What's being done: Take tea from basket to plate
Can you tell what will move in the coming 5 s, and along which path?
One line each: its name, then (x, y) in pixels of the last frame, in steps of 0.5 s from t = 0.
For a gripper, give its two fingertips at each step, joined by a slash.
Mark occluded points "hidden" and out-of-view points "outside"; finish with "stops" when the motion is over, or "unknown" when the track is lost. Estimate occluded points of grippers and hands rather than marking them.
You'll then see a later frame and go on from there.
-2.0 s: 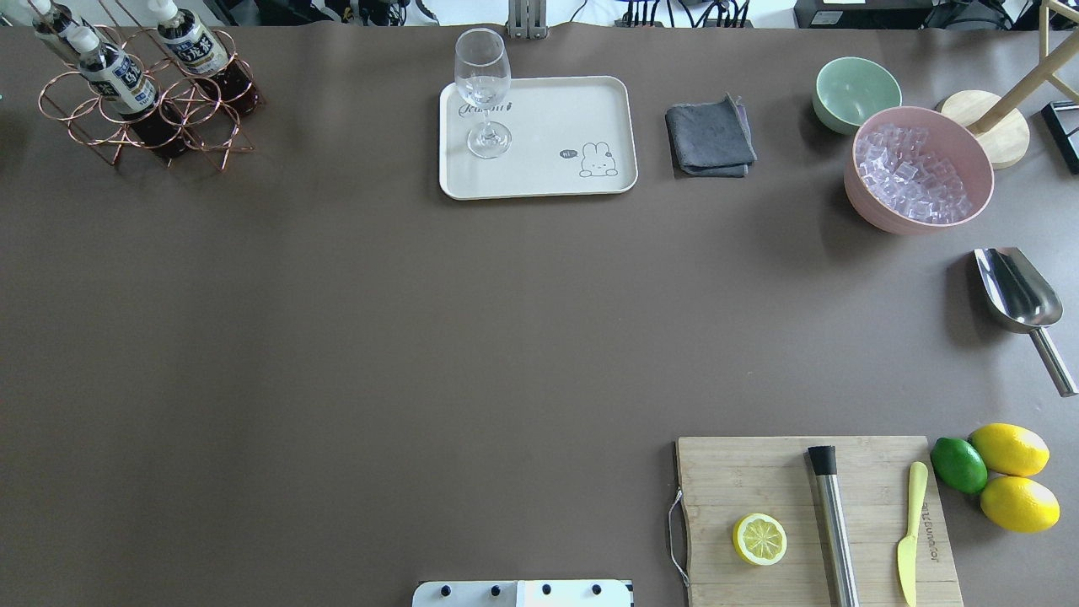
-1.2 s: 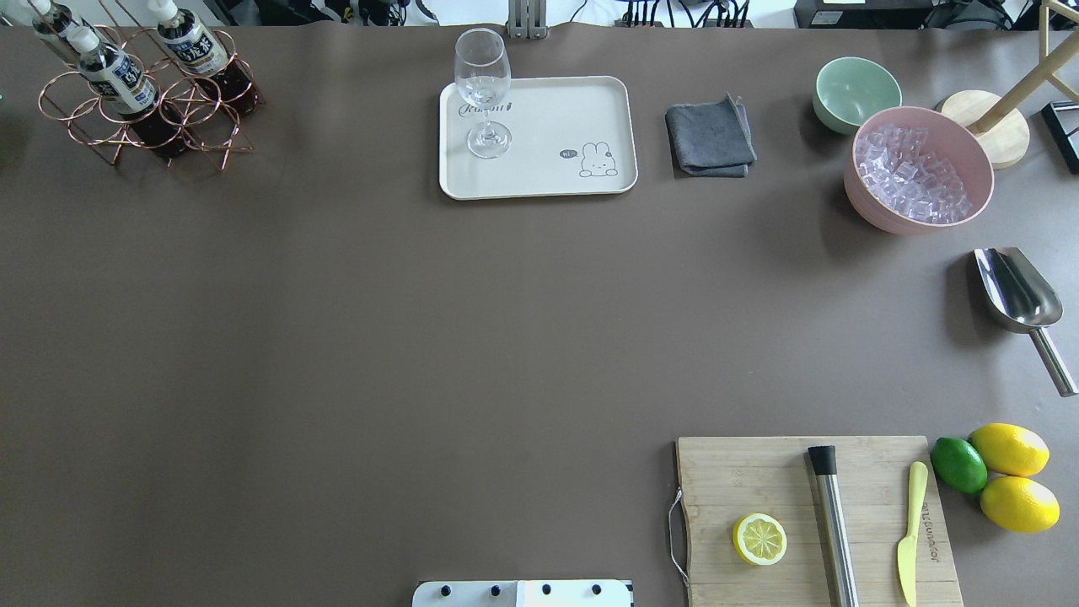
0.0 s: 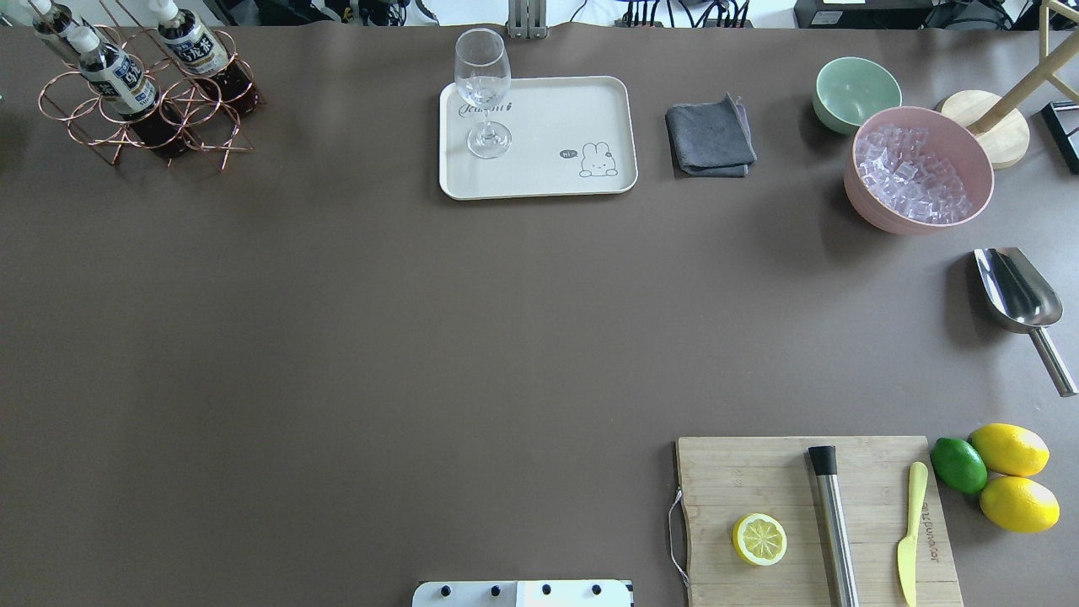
copper wire basket: (143, 93) (143, 93) (143, 93) (143, 93) (143, 93) (143, 93) (143, 93) (143, 93) (135, 85) (124, 76) (112, 101)
tea bottle with white cap: (206, 57) (206, 57) (206, 57) (206, 57) (206, 57) (206, 57) (206, 57) (206, 57) (201, 49) (193, 38) (177, 57)
tea bottle with white cap: (130, 94) (130, 94) (130, 94) (130, 94) (130, 94) (130, 94) (130, 94) (130, 94) (122, 84) (110, 73) (88, 100)
tea bottle with white cap: (84, 52) (84, 52) (84, 52) (84, 52) (84, 52) (84, 52) (84, 52) (84, 52) (77, 44) (66, 35) (47, 53)

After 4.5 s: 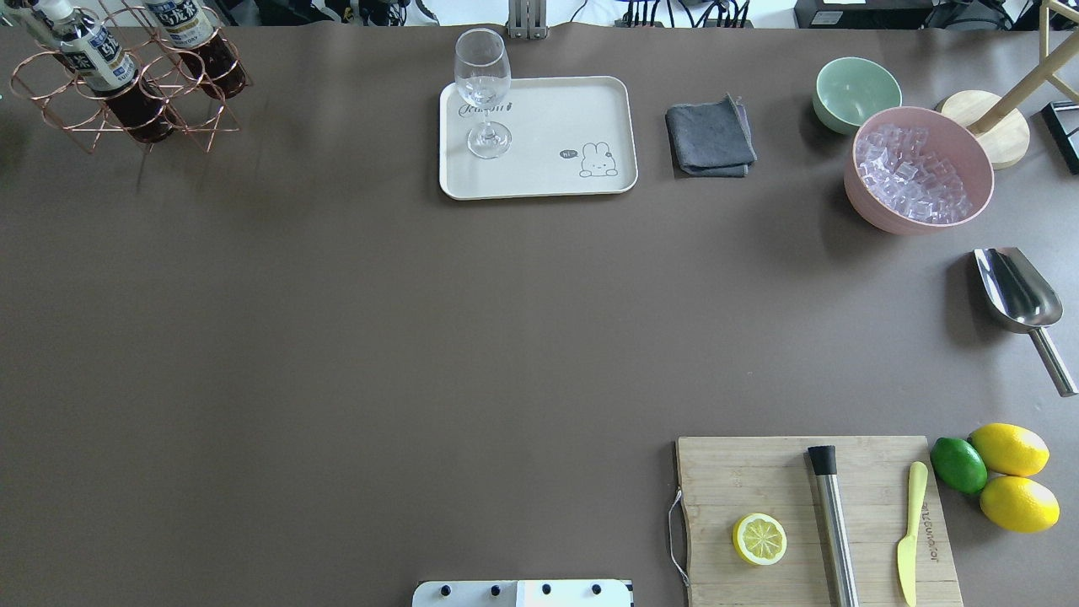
copper wire basket: (125, 74) (113, 99) (101, 124) (79, 141) (86, 168) (167, 220) (278, 282) (389, 343) (439, 364) (461, 365) (484, 367)
tea bottle with white cap: (194, 37) (178, 56) (162, 74) (125, 87) (137, 115) (226, 168) (344, 229) (461, 291) (509, 310) (527, 309) (545, 309)
tea bottle with white cap: (111, 71) (90, 98) (68, 126) (37, 150) (46, 181) (135, 235) (258, 299) (380, 363) (434, 384) (457, 387) (481, 389)
tea bottle with white cap: (67, 34) (48, 52) (29, 70) (11, 103) (16, 134) (93, 183) (203, 241) (313, 300) (360, 321) (378, 325) (396, 329)
robot's left gripper: outside outside outside outside outside (132, 92)/(128, 115) (315, 183)/(314, 204) (379, 234)/(380, 255) (417, 268)/(419, 288) (441, 282)/(443, 302) (454, 284)/(457, 304)
robot's right gripper: outside outside outside outside outside outside outside outside outside (1047, 268)/outside (927, 237)/(993, 278)

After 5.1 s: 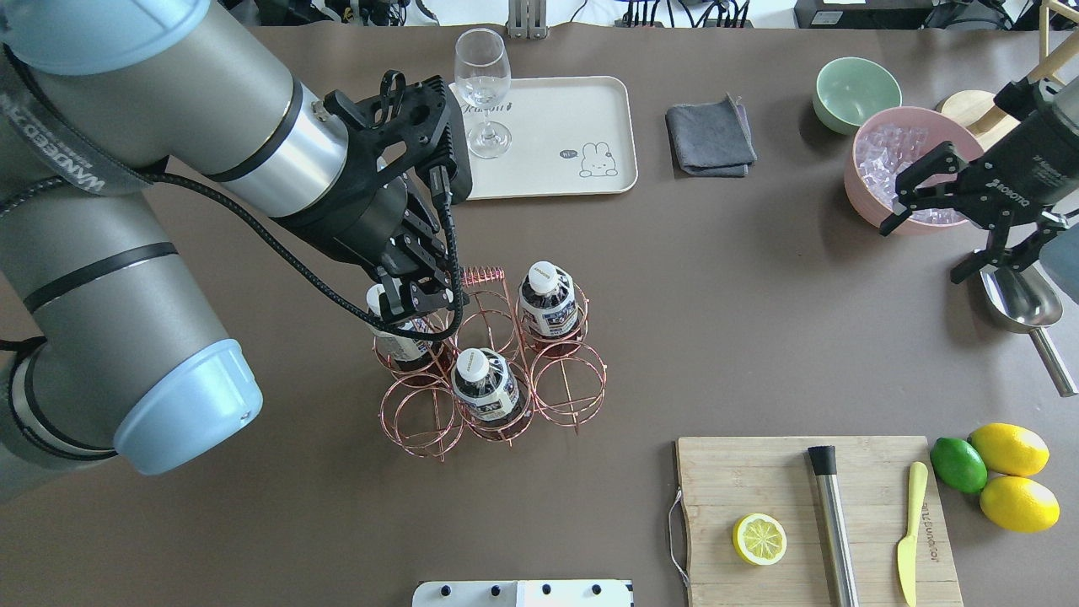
copper wire basket: (491, 368) (491, 368) (492, 369) (491, 373) (491, 373) (491, 373) (491, 373) (493, 373) (495, 373) (496, 364) (486, 325)
tea bottle with white cap: (550, 309) (550, 306) (552, 304) (553, 309) (552, 308) (551, 307) (551, 307) (555, 301) (567, 280) (582, 213) (605, 145)
tea bottle with white cap: (487, 390) (488, 388) (489, 387) (487, 391) (487, 390) (487, 390) (488, 390) (489, 390) (491, 389) (492, 383) (478, 345)
tea bottle with white cap: (401, 330) (402, 330) (403, 331) (405, 334) (405, 334) (405, 334) (405, 334) (405, 334) (405, 336) (410, 328) (395, 292)
robot's left gripper: (455, 283)/(457, 303) (456, 284)/(458, 304) (458, 289)/(461, 309) (459, 290)/(461, 310) (459, 288)/(461, 308) (458, 288)/(460, 309) (458, 290)/(460, 310) (457, 290)/(460, 310) (457, 289)/(460, 309) (452, 279)/(455, 300) (430, 243)/(433, 264)
robot's right gripper: (885, 236)/(951, 279) (738, 231)/(808, 275) (616, 270)/(688, 306) (563, 271)/(634, 308) (527, 257)/(593, 292) (521, 261)/(580, 293) (530, 279)/(557, 293) (535, 266)/(562, 281) (565, 206)/(594, 227) (587, 111)/(616, 136) (613, 34)/(640, 53)

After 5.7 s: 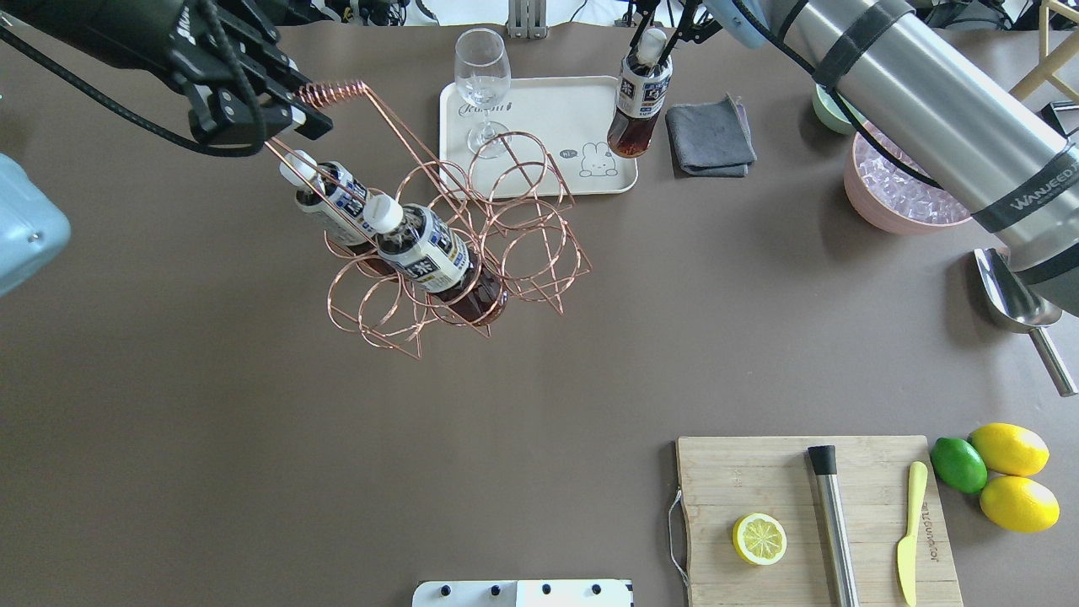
copper wire basket: (455, 241) (286, 166) (135, 99) (128, 94) (108, 59) (126, 60) (142, 60) (147, 64) (150, 70) (155, 75) (163, 82)
tea bottle with white cap: (641, 94) (614, 99) (590, 103) stops
tea bottle with white cap: (437, 260) (260, 173) (101, 96) (94, 90) (79, 49) (105, 53) (125, 53) (128, 59) (128, 68) (131, 75) (136, 82)
tea bottle with white cap: (344, 212) (187, 141) (47, 78) (40, 73) (33, 31) (66, 21) (93, 21) (99, 24) (101, 30) (107, 34) (116, 38)
robot's left gripper: (322, 109)/(325, 132) outside outside outside outside outside outside outside outside outside outside
robot's right gripper: (636, 49)/(659, 63) (599, 54)/(623, 66) (582, 64)/(606, 76) (574, 71)/(602, 83) (573, 50)/(612, 67) (631, 77)/(685, 101) (802, 205)/(861, 217) (1012, 300)/(1076, 288) outside outside outside

